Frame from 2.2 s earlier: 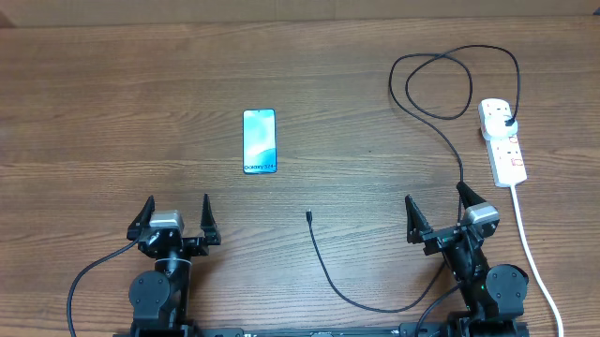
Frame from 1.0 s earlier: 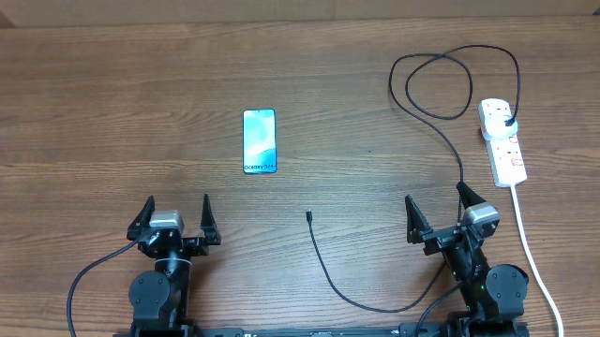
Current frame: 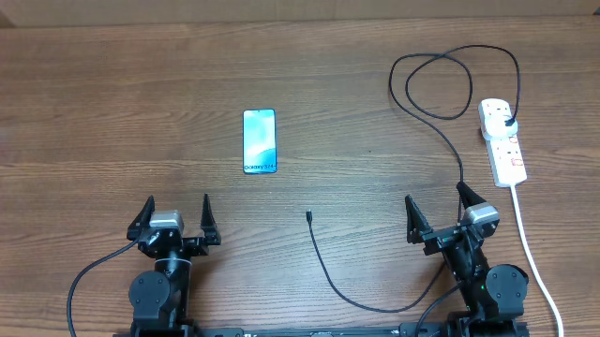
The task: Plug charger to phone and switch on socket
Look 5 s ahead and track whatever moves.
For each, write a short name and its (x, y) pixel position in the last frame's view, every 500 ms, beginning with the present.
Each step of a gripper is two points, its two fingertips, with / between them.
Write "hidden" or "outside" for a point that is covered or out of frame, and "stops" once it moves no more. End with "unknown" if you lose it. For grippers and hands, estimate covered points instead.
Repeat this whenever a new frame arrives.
robot's left gripper: (154, 199)/(205, 197) (154, 199)/(205, 197) (154, 199)/(205, 197) (154, 199)/(205, 197) (154, 199)/(205, 197) (154, 199)/(205, 197) (163, 196)/(214, 198) (152, 179)/(210, 186) (165, 138)/(218, 125) (226, 130)/(230, 128) (255, 142)/(286, 138)

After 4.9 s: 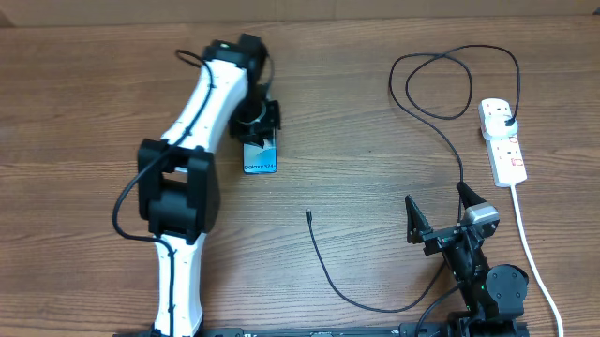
blue-screen smartphone: (260, 141) (260, 141) (259, 142) (254, 146) (254, 146) (254, 146) (259, 148) (281, 154) (288, 149) (298, 150) (309, 154)
robot's left gripper: (262, 145)/(273, 143) (239, 129)/(280, 126) (240, 146)/(275, 144) (234, 157)/(274, 151) (235, 150)/(275, 148) (238, 151)/(273, 150) (242, 151)/(273, 151) (270, 158)/(294, 149) (279, 157)/(300, 145) (292, 158)/(313, 147) (302, 161)/(322, 150)
robot's right gripper: (410, 197)/(457, 184) (410, 197)/(457, 184) (410, 197)/(457, 184) (410, 197)/(457, 184) (410, 197)/(457, 184) (410, 197)/(457, 184) (410, 197)/(457, 184) (399, 205)/(440, 188) (417, 175)/(463, 172) (345, 168)/(372, 174) (299, 169)/(326, 174)

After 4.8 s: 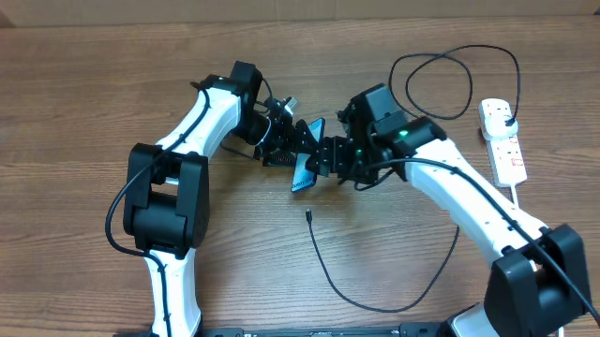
blue-screen smartphone: (307, 155) (310, 153) (311, 150) (305, 128) (291, 103) (285, 86) (287, 77) (290, 68) (290, 71) (286, 80) (268, 120)
robot's left gripper: (299, 162)/(319, 151) (303, 159)/(322, 148) (303, 158)/(324, 147) (316, 126)/(317, 114) (308, 101)/(309, 101) (296, 80)/(295, 81) (282, 66)/(280, 67) (302, 71)/(303, 73) (303, 73)/(304, 73) (302, 72)/(302, 72) (271, 125)/(272, 124)
robot's right gripper: (309, 167)/(337, 173) (303, 170)/(318, 173) (312, 170)/(312, 170) (305, 152)/(305, 152) (296, 123)/(296, 123) (287, 113)/(287, 113) (288, 102)/(288, 102) (293, 100)/(293, 100) (294, 105)/(294, 105) (292, 109)/(298, 109) (325, 176)/(359, 183)

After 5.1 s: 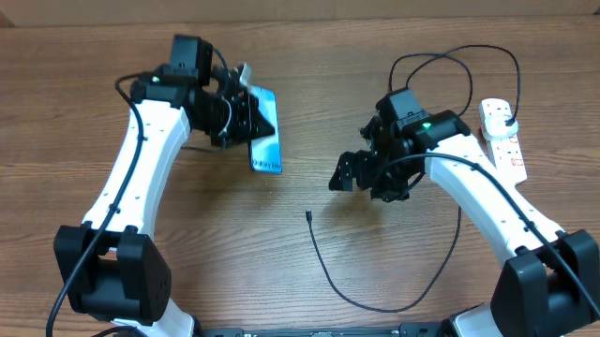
blue-screen smartphone: (264, 129) (264, 137) (263, 144) (252, 144) (249, 144) (250, 145) (250, 145) (250, 145) (250, 144) (246, 133) (251, 127)
black charger cable plug: (309, 216) hidden hidden hidden hidden hidden hidden hidden hidden (329, 198) (305, 202)
robot's left gripper: (270, 133)/(271, 132) (271, 158)/(272, 158) (269, 147)/(270, 147) (251, 142)/(252, 142) (256, 145)/(257, 144) (257, 145)/(258, 145) (257, 145)/(258, 145) (257, 145)/(258, 145) (257, 145)/(258, 145) (258, 127)/(259, 127) (256, 125)/(256, 125)
robot's right gripper: (333, 189)/(371, 195) (300, 219)/(342, 211) (307, 229)/(326, 225) (316, 234)/(329, 232) (303, 222)/(313, 218) (311, 222)/(318, 221) (342, 217)/(350, 216) (336, 212)/(346, 212) (336, 212)/(339, 212) (346, 205)/(346, 205) (297, 215)/(297, 215)

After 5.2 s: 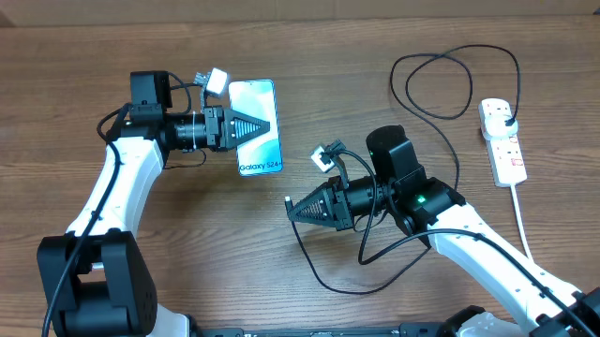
blue-screen smartphone: (256, 127) (274, 124) (278, 114) (278, 112) (278, 112) (277, 111) (278, 112) (281, 114) (284, 117) (296, 124) (302, 136)
black charger cable plug: (289, 205) (274, 193) (281, 176) (280, 173) (280, 172) (280, 170) (281, 170) (282, 174) (283, 177) (292, 184) (296, 191)
robot's left gripper: (266, 125)/(266, 125) (284, 121)/(284, 121) (290, 113)/(290, 113) (290, 112)/(290, 112) (290, 112)/(290, 112) (289, 110)/(289, 110) (288, 110)/(288, 110) (292, 113)/(292, 113) (296, 117)/(296, 117) (307, 125)/(307, 124) (312, 126)/(313, 123)
robot's right gripper: (291, 215)/(291, 215) (275, 203)/(275, 203) (282, 186)/(282, 186) (281, 183)/(281, 183) (281, 182)/(281, 182) (281, 176)/(281, 176) (279, 172)/(279, 172) (279, 157)/(285, 152) (291, 173)/(294, 166) (291, 160)/(293, 155) (294, 155)/(294, 155)

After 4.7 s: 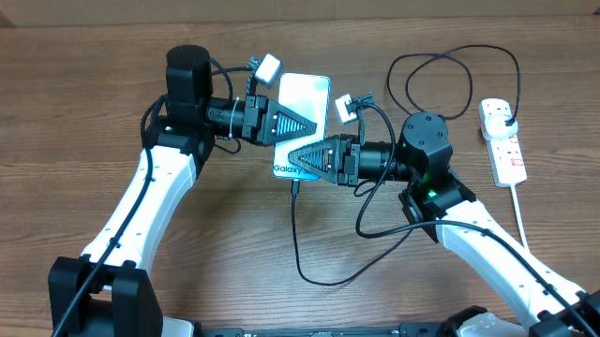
blue-screen smartphone: (301, 127) (302, 141) (303, 155) (304, 168) stops
black charger cable plug: (295, 186) (296, 194) (297, 203) (297, 211) stops
robot's left gripper: (313, 127)/(312, 127) (285, 103)/(294, 95) (222, 82)/(236, 66) stops
robot's right gripper: (292, 156)/(293, 154) (298, 165)/(298, 165) (308, 181)/(308, 181) (298, 190)/(298, 190) (298, 187)/(303, 188) (294, 183)/(311, 187) (291, 178)/(315, 184) (314, 182)/(343, 192) (395, 154)/(430, 164) (502, 146)/(531, 167) (520, 140)/(555, 170)

